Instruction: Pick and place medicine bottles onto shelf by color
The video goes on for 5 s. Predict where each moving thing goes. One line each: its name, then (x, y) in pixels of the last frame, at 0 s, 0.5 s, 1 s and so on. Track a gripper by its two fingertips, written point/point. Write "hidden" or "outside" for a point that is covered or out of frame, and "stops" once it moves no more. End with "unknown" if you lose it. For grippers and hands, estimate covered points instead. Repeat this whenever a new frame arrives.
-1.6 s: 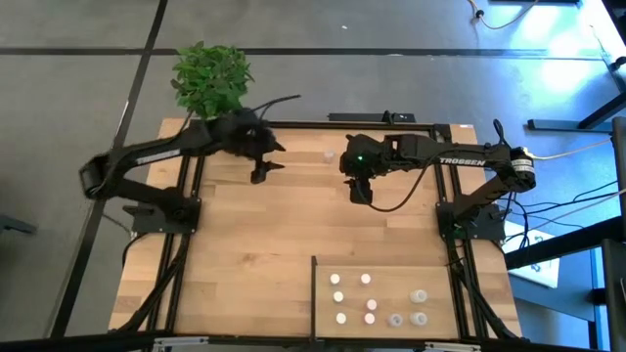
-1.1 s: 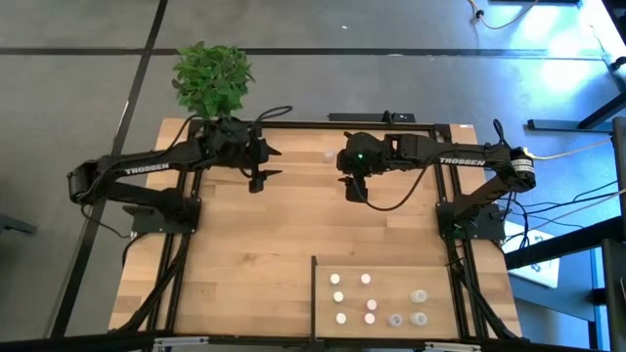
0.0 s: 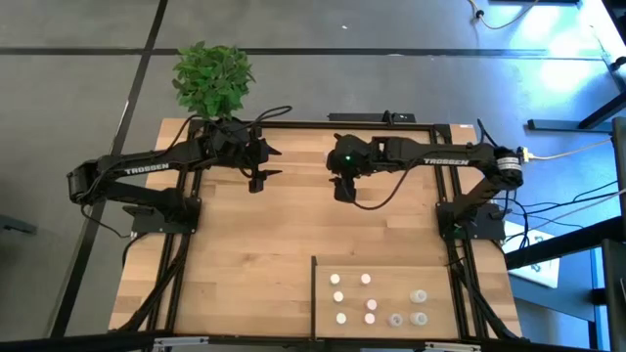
robot's right gripper: (330, 180)/(332, 167) (326, 171)/(330, 150) (328, 165)/(331, 143) (328, 173)/(331, 152) (326, 166)/(331, 145) (327, 164)/(332, 144) (326, 167)/(330, 147) (326, 164)/(330, 150) (326, 163)/(330, 154) stops

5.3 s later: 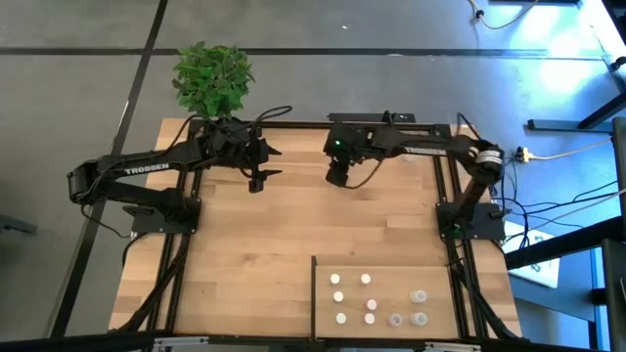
robot's left gripper: (281, 155)/(282, 171) (281, 155)/(282, 171) (286, 180)/(281, 195) (285, 211)/(275, 226) (285, 236)/(273, 251) (287, 237)/(276, 254) stops
robot's right gripper: (330, 165)/(333, 156) (345, 193)/(349, 184) (366, 223)/(369, 213) (386, 250)/(390, 240) (393, 276)/(398, 266) (387, 294)/(391, 284) (393, 297)/(397, 287) (393, 299)/(398, 289) (393, 302)/(398, 292) stops

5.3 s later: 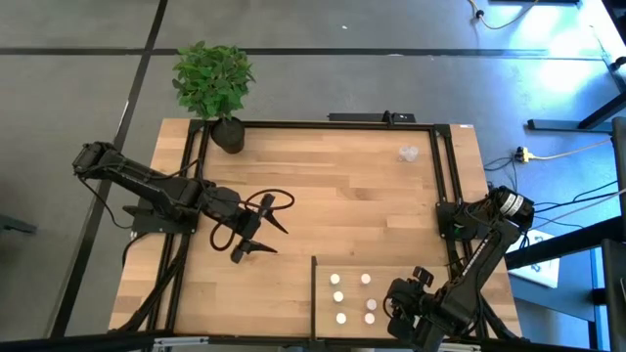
robot's left gripper: (287, 234)/(278, 252) (287, 234)/(278, 252) (287, 234)/(278, 252) (287, 234)/(278, 252) (287, 234)/(278, 252) (295, 181)/(297, 200) (290, 153)/(296, 169) (289, 146)/(295, 162) stops
robot's right gripper: (391, 305)/(397, 292) (391, 305)/(397, 292) (395, 300)/(401, 286) (384, 252)/(393, 240) (390, 204)/(400, 193) (392, 177)/(402, 168) (390, 168)/(397, 158) (396, 163)/(405, 155) (395, 163)/(404, 154) (387, 160)/(397, 153) (387, 160)/(397, 153)

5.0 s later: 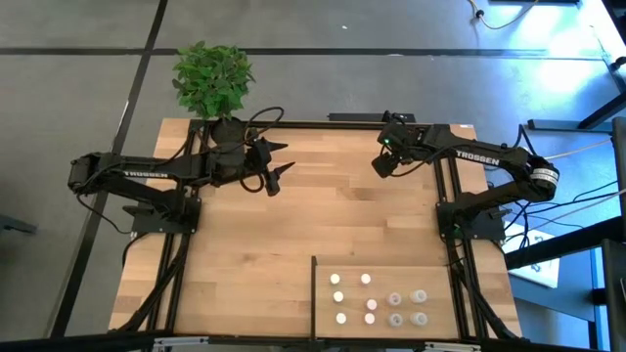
robot's left gripper: (289, 146)/(295, 162) (289, 146)/(295, 162) (289, 146)/(295, 162) (289, 146)/(295, 162) (289, 146)/(295, 162) (289, 146)/(295, 162) (289, 146)/(295, 162) (289, 146)/(295, 162) (289, 146)/(295, 162) (289, 146)/(295, 162) (294, 165)/(297, 182)
robot's right gripper: (387, 160)/(397, 153) (388, 157)/(403, 145) (394, 160)/(408, 147) (397, 159)/(409, 145) (395, 161)/(407, 147) (390, 166)/(402, 154) (391, 166)/(401, 155) (392, 163)/(398, 157) (388, 164)/(394, 158) (396, 184)/(402, 177) (401, 219)/(406, 211)

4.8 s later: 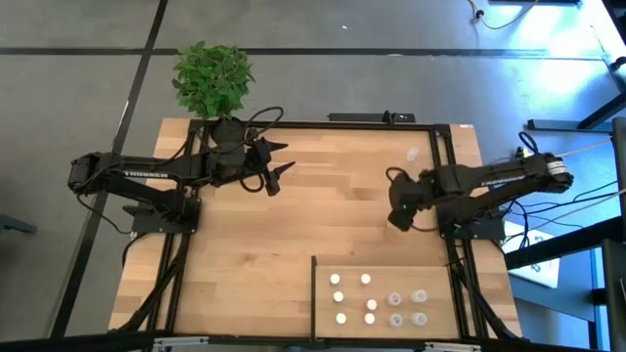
robot's left gripper: (289, 146)/(295, 162) (296, 195)/(293, 213) (295, 208)/(290, 227) stops
robot's right gripper: (400, 205)/(405, 198) (405, 236)/(409, 228) (402, 266)/(404, 256) (396, 280)/(397, 270) (398, 282)/(399, 271) (397, 280)/(399, 270) (393, 282)/(395, 272) (393, 283)/(396, 269) (394, 284)/(397, 269) (398, 280)/(402, 265) (387, 236)/(392, 221)

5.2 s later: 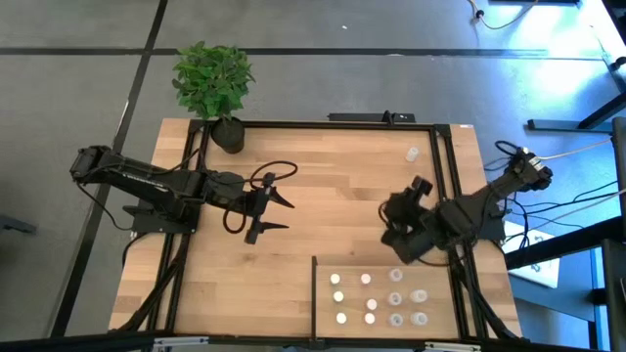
robot's left gripper: (294, 209)/(289, 227) (294, 209)/(289, 227) (293, 181)/(295, 199) (291, 166)/(295, 183) (289, 158)/(294, 174) stops
robot's right gripper: (383, 211)/(391, 197) (381, 183)/(388, 169) (377, 166)/(385, 155) (397, 150)/(409, 144) (409, 149)/(423, 145) (409, 151)/(421, 147) (408, 151)/(421, 148) (408, 151)/(421, 148) (408, 152)/(420, 148) (409, 158)/(421, 153) (407, 153)/(419, 148)

